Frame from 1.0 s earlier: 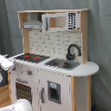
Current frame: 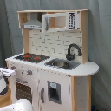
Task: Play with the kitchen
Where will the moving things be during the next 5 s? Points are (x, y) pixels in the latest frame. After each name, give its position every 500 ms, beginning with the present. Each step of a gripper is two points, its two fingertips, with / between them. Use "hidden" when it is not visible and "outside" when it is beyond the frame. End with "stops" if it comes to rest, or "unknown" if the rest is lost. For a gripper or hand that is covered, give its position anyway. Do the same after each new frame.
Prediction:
gripper: (8, 68)/(15, 69) (9, 69)/(16, 70) (9, 67)/(17, 69) (12, 68)/(15, 68) (14, 68)/(14, 68) stops

